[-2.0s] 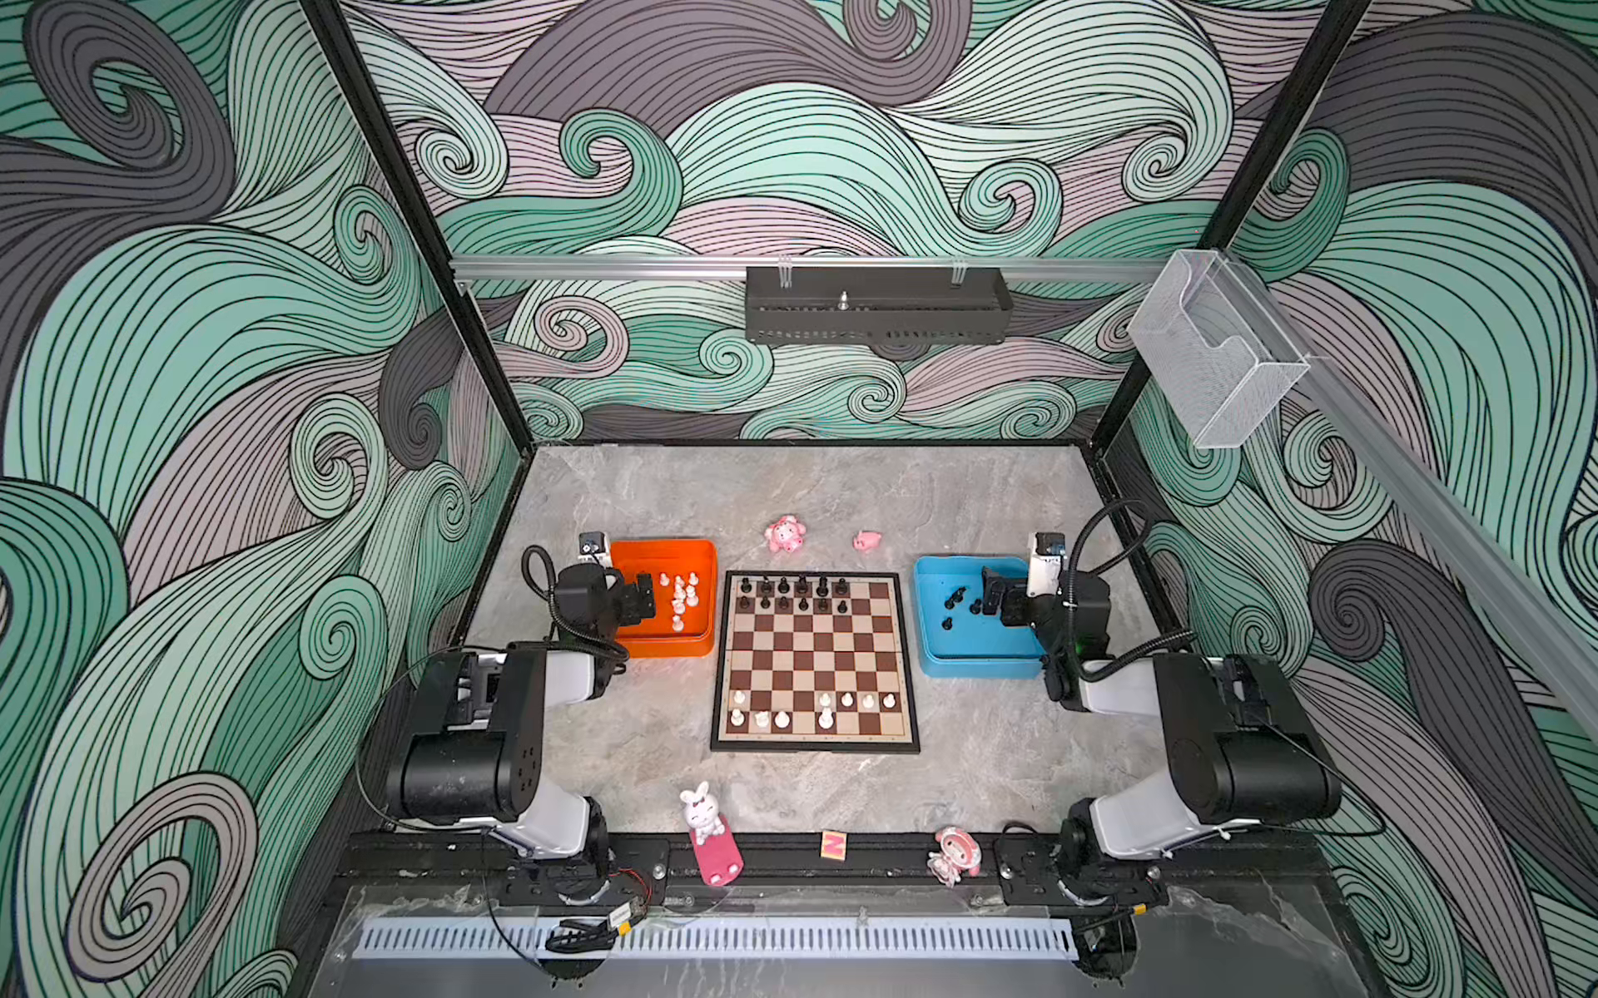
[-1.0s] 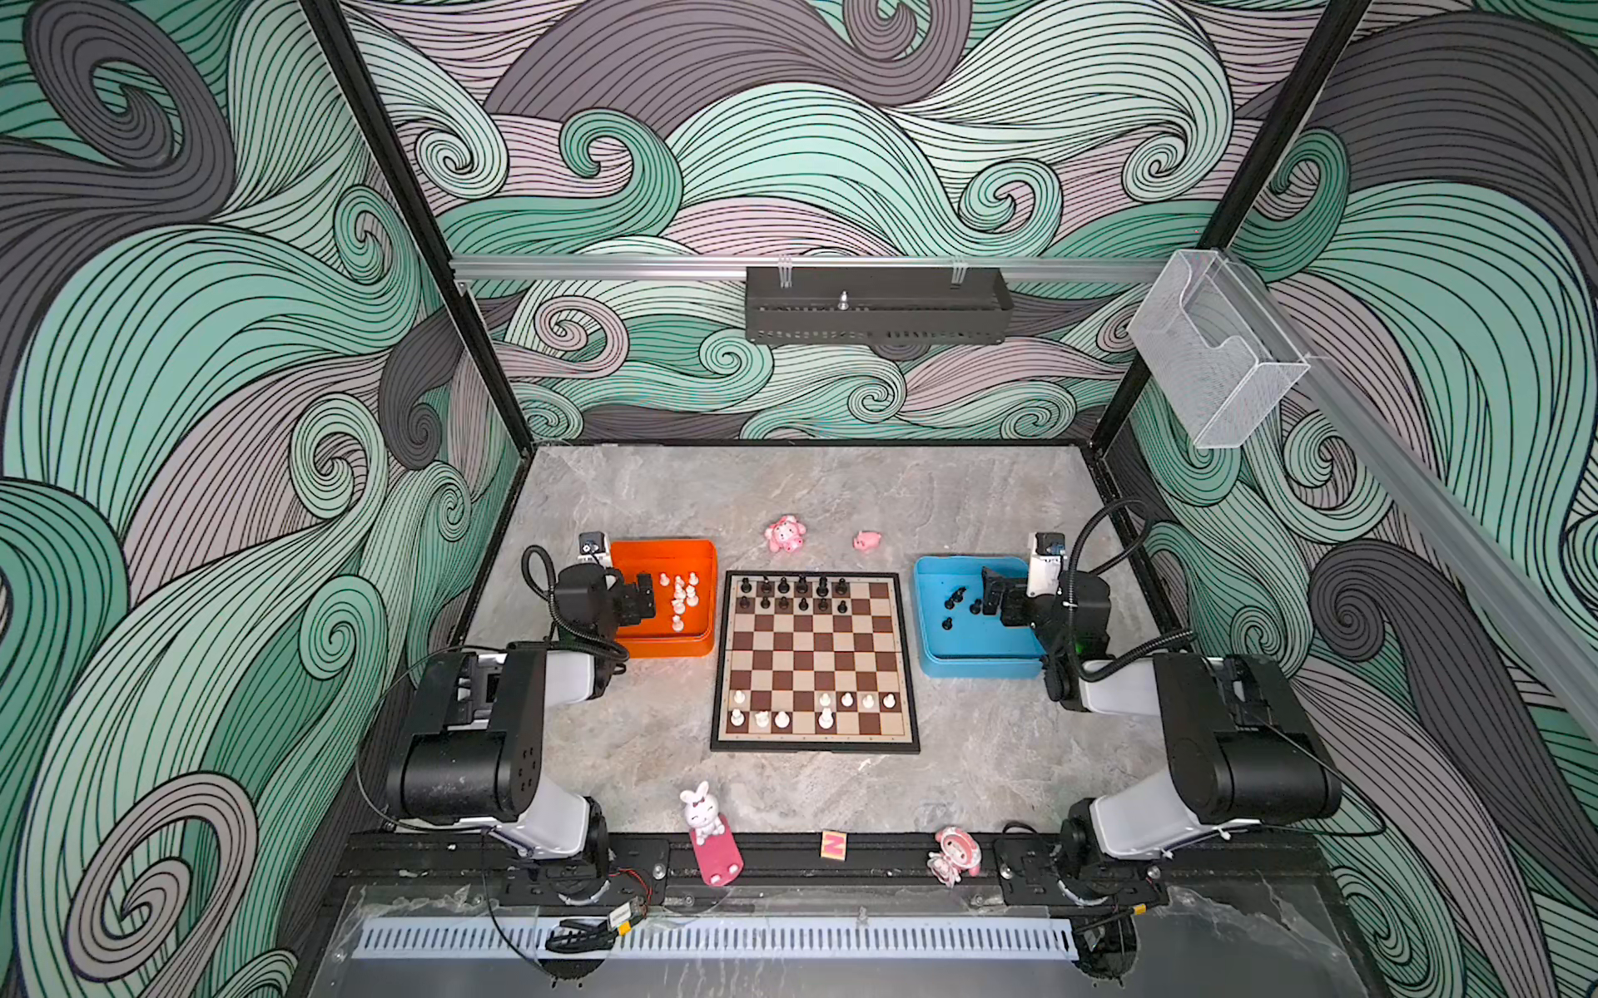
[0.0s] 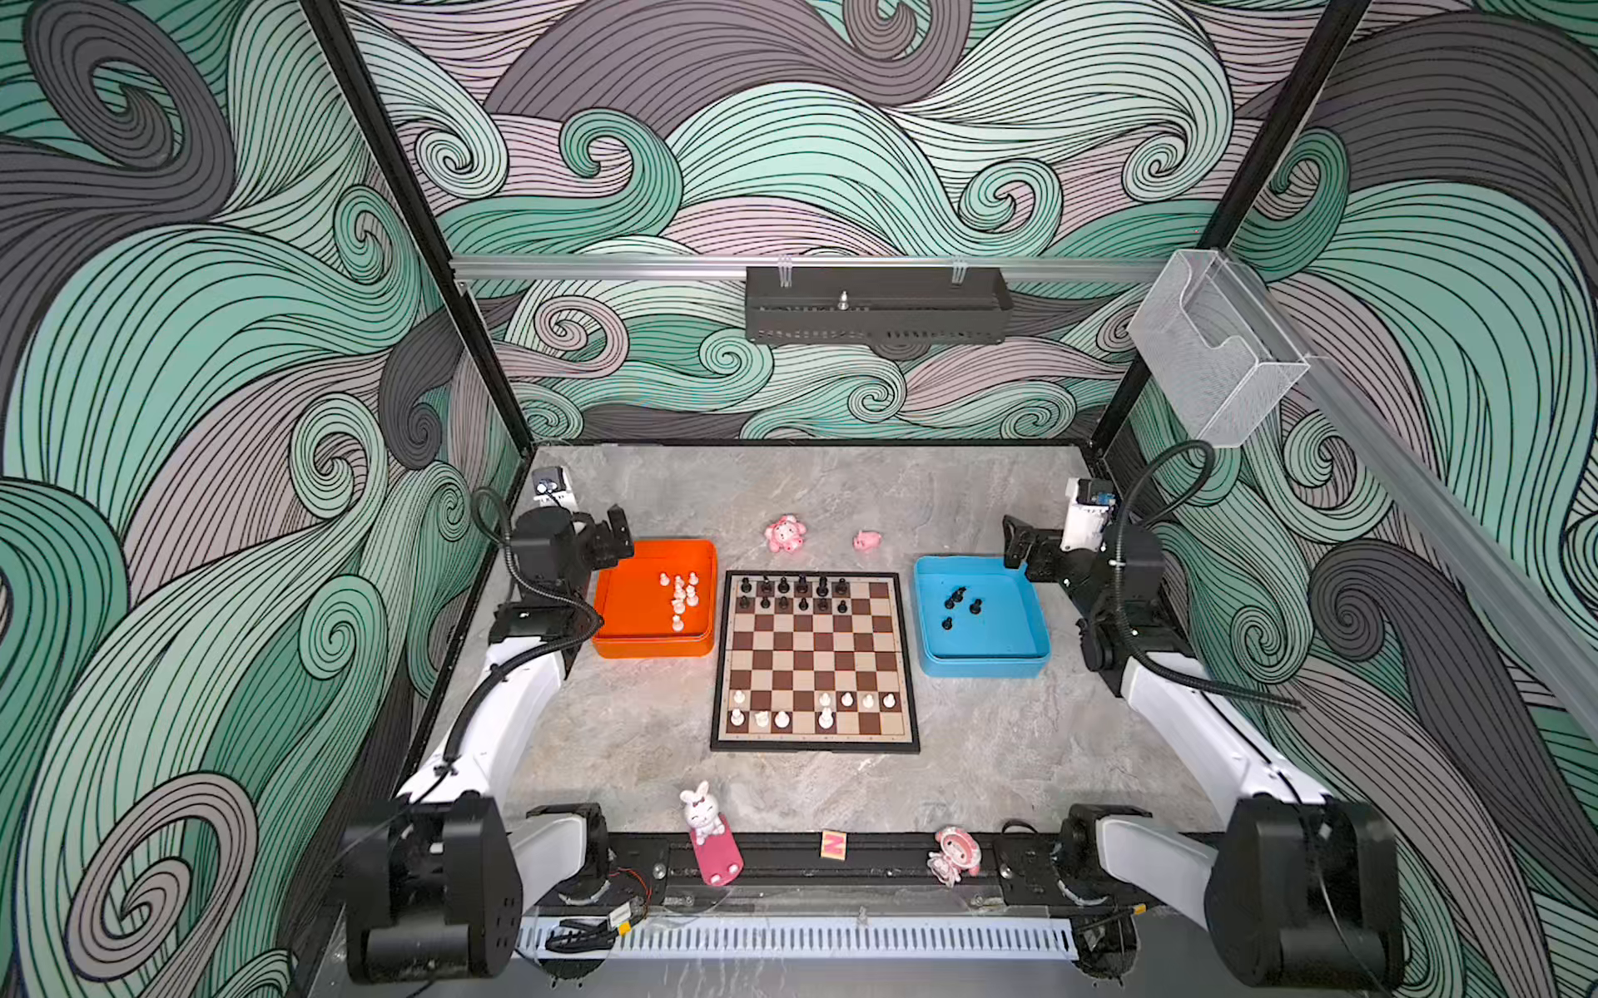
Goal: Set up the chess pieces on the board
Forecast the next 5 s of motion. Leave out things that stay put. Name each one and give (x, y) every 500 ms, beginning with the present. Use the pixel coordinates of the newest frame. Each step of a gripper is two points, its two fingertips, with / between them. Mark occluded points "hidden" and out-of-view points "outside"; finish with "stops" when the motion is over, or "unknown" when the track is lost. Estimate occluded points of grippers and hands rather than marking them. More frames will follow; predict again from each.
robot's left gripper: (551, 521)/(616, 509) (628, 504)/(689, 508) (685, 495)/(740, 500) (691, 504)/(747, 509) (690, 506)/(745, 511) (690, 512)/(745, 517) (692, 519)/(746, 524) stops
robot's right gripper: (1006, 519)/(1067, 521) (1011, 542)/(1071, 559) (987, 583)/(1045, 595) (962, 581)/(1017, 589) (972, 594)/(1005, 598) (971, 600)/(997, 603) (968, 601)/(990, 603) stops

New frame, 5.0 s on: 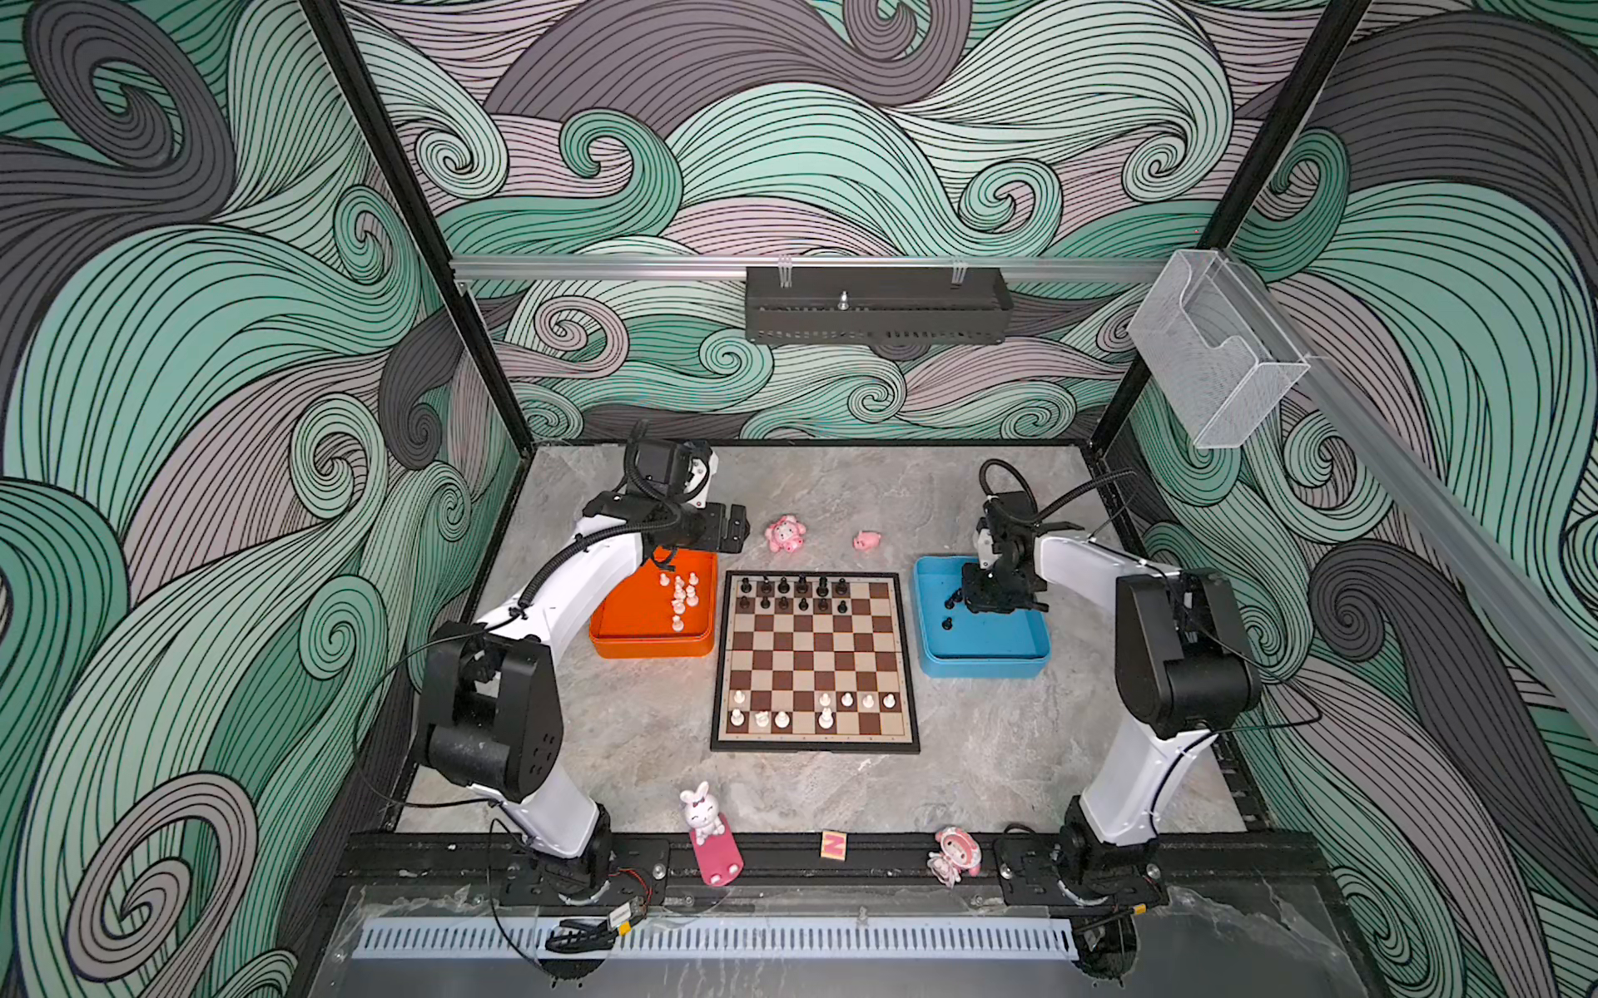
black chess piece: (976, 606) (976, 601) hidden hidden hidden (879, 589) stops
robot's right gripper: (970, 605)/(978, 605) (973, 600)/(979, 600) (915, 561)/(922, 560) (878, 583)/(884, 581) stops

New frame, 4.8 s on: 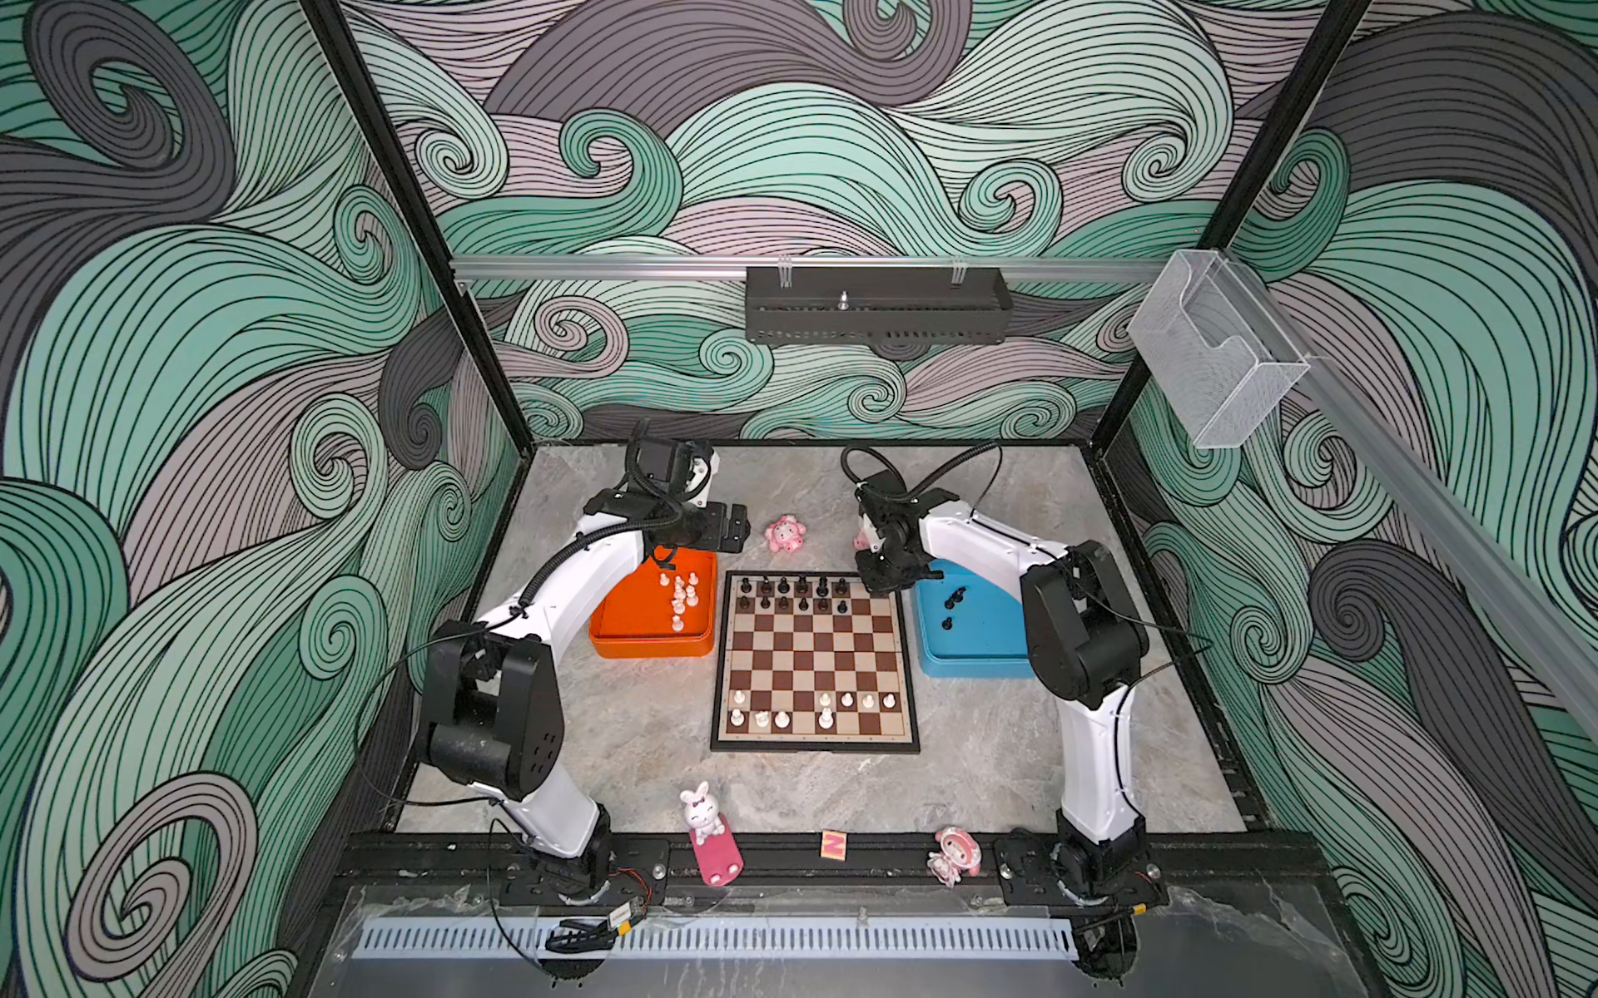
robot's left gripper: (695, 525)/(749, 530) (695, 525)/(749, 530) (695, 525)/(749, 530) (688, 526)/(744, 531) (653, 539)/(713, 537) (650, 591)/(701, 586) (660, 597)/(698, 592) (645, 593)/(682, 584) (646, 600)/(679, 591) (650, 611)/(682, 610) (658, 604)/(682, 606)
robot's right gripper: (875, 588)/(884, 586) (875, 586)/(882, 585) (871, 588)/(885, 585) (870, 566)/(893, 561) (905, 568)/(964, 561) (945, 580)/(1003, 584) (939, 579)/(993, 584) stops

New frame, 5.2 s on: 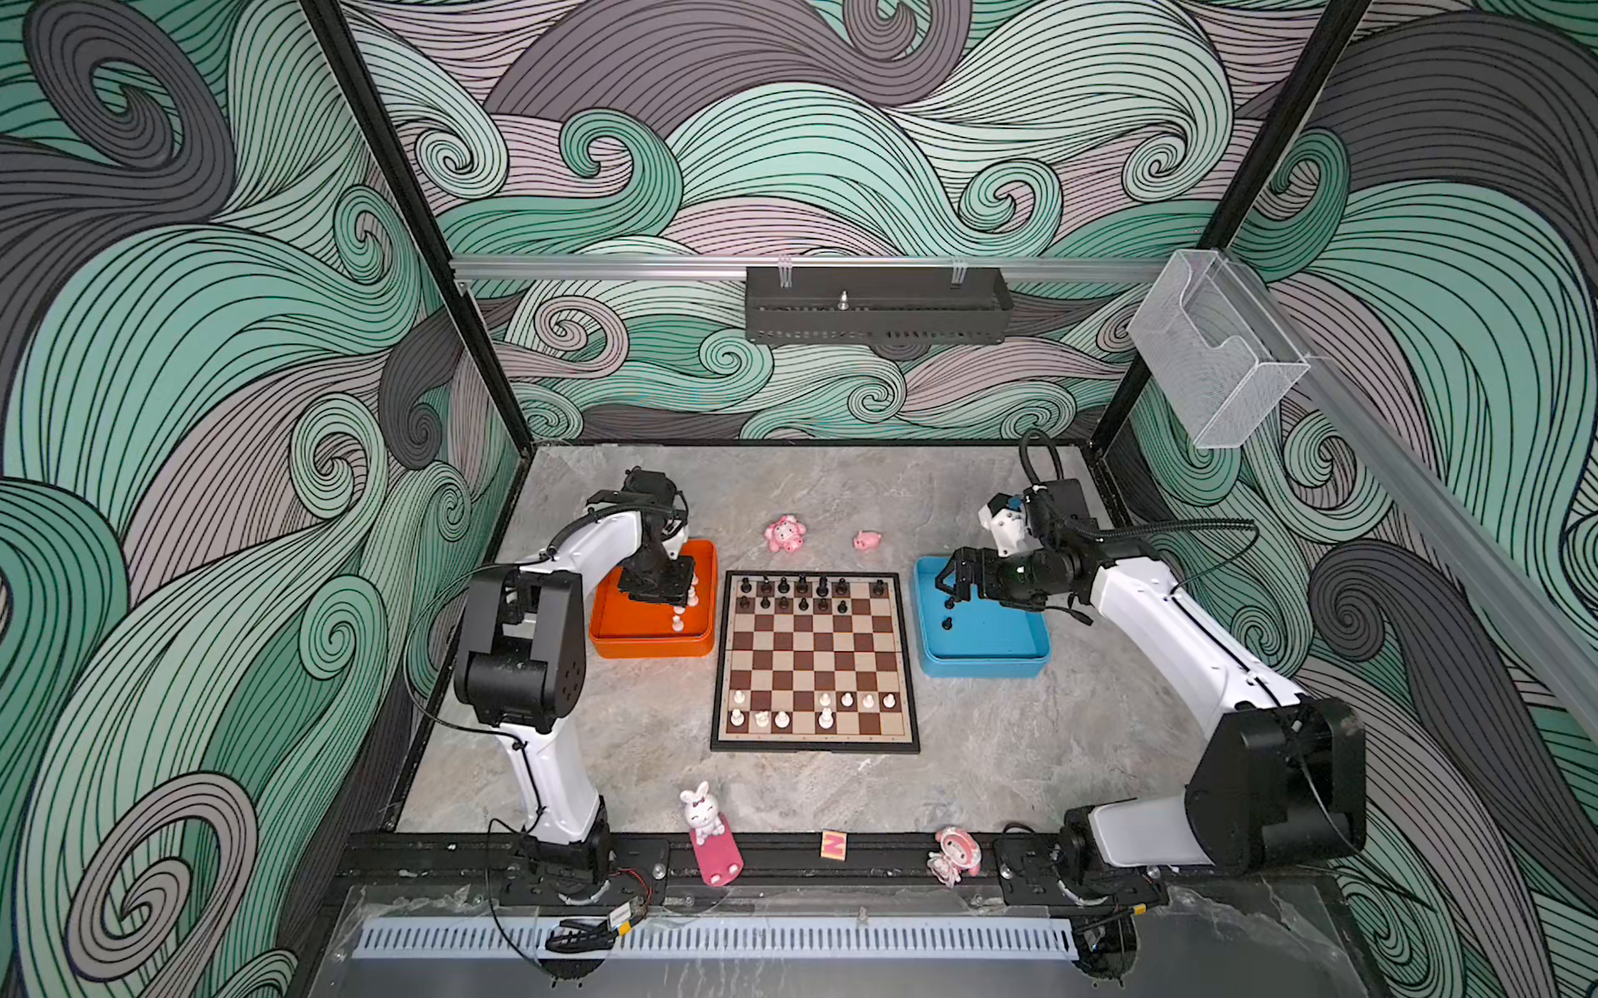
robot's left gripper: (663, 601)/(687, 604) (668, 605)/(690, 608) (670, 607)/(688, 609) (669, 601)/(685, 603) (672, 602)/(684, 604) (677, 601)/(684, 602) (676, 600)/(680, 601) (669, 598)/(671, 598) (699, 596)/(702, 597) (805, 646)/(808, 647) (853, 690)/(855, 691)
robot's right gripper: (938, 583)/(987, 592) (937, 583)/(986, 592) (937, 582)/(986, 593) (936, 582)/(983, 593) (936, 582)/(984, 593) (936, 583)/(983, 593) (937, 582)/(984, 593) (937, 578)/(984, 590) (942, 573)/(989, 584) (953, 579)/(1003, 596) (966, 590)/(1019, 607)

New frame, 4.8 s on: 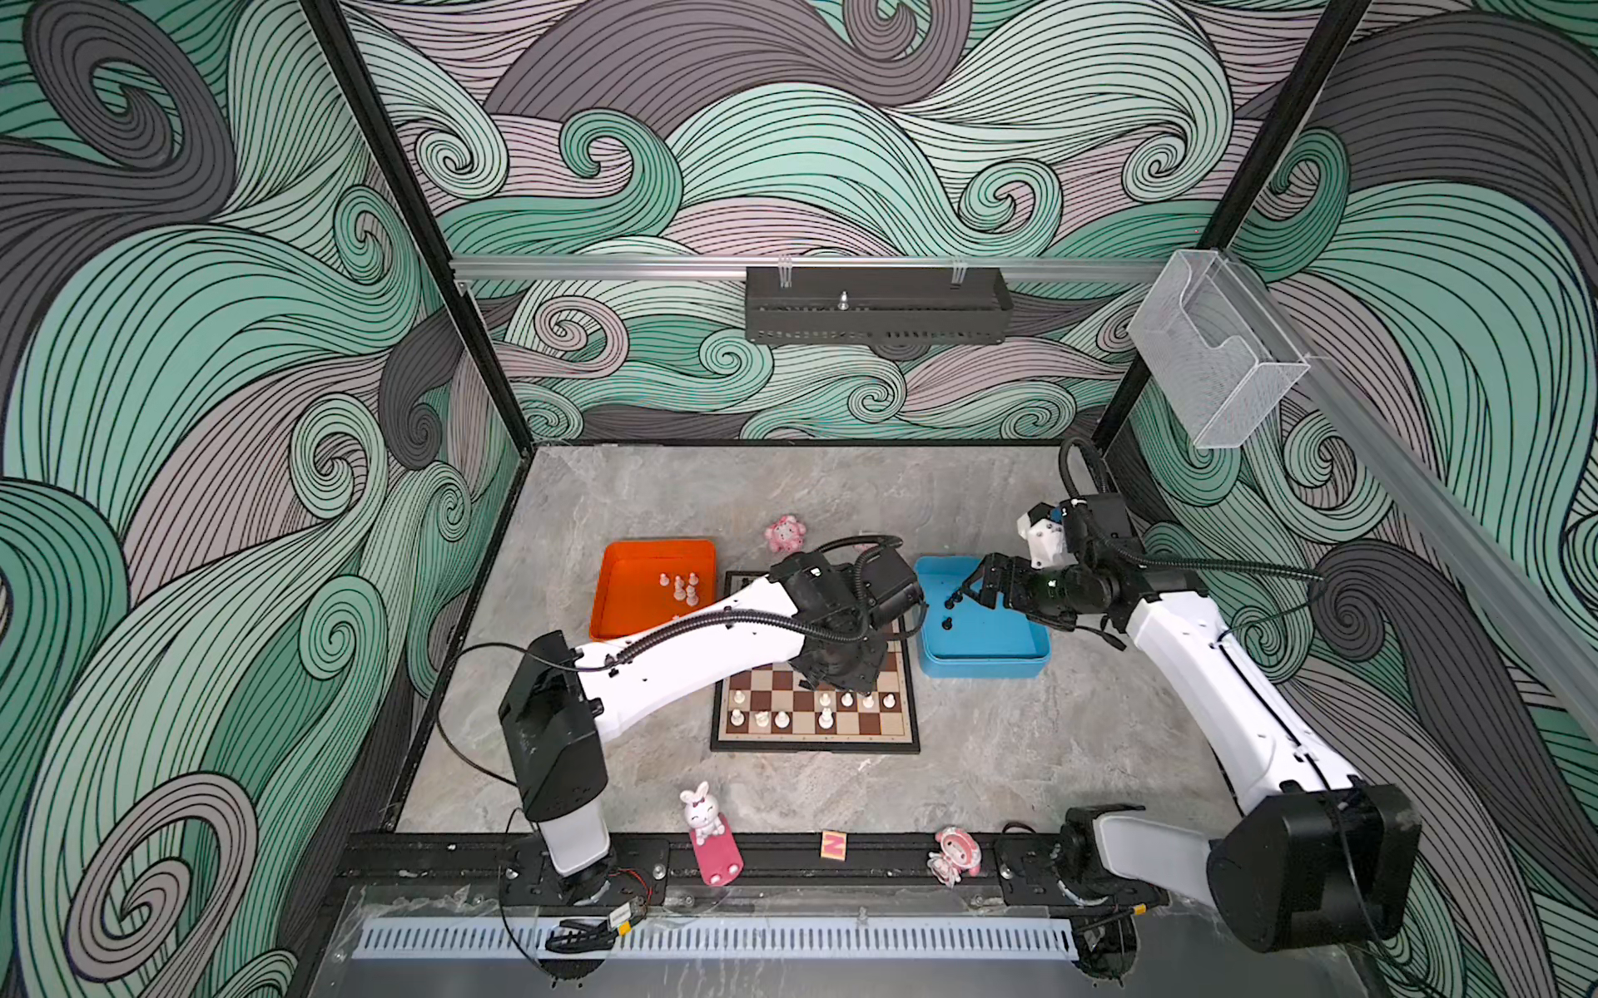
robot's left gripper: (842, 672)/(845, 673) (864, 704)/(867, 706) stops

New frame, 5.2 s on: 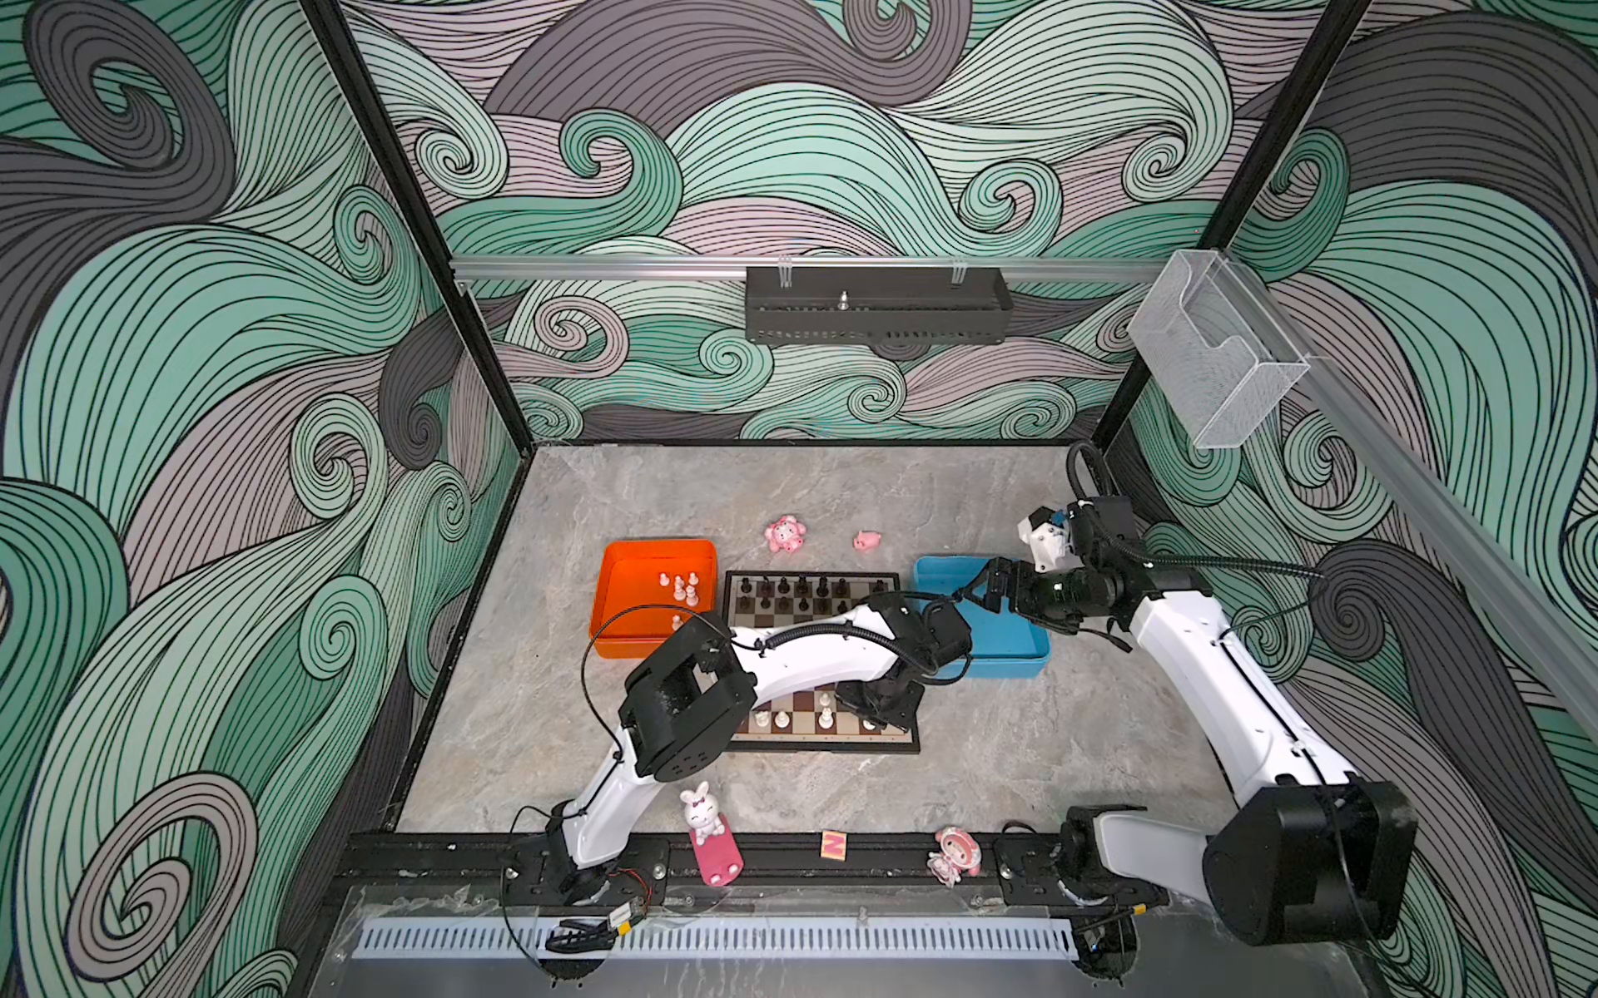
robot's left gripper: (869, 716)/(872, 717) (866, 715)/(875, 719) (857, 709)/(884, 724) (846, 665)/(900, 692) (704, 580)/(770, 580) (641, 574)/(699, 563) (652, 571)/(691, 564) (641, 565)/(672, 557) (643, 573)/(667, 567) stops
robot's right gripper: (966, 592)/(1017, 609) (966, 592)/(1017, 609) (967, 592)/(1018, 609) (982, 584)/(1038, 606) (975, 566)/(1026, 589) (891, 579)/(944, 585) (911, 572)/(965, 579) stops

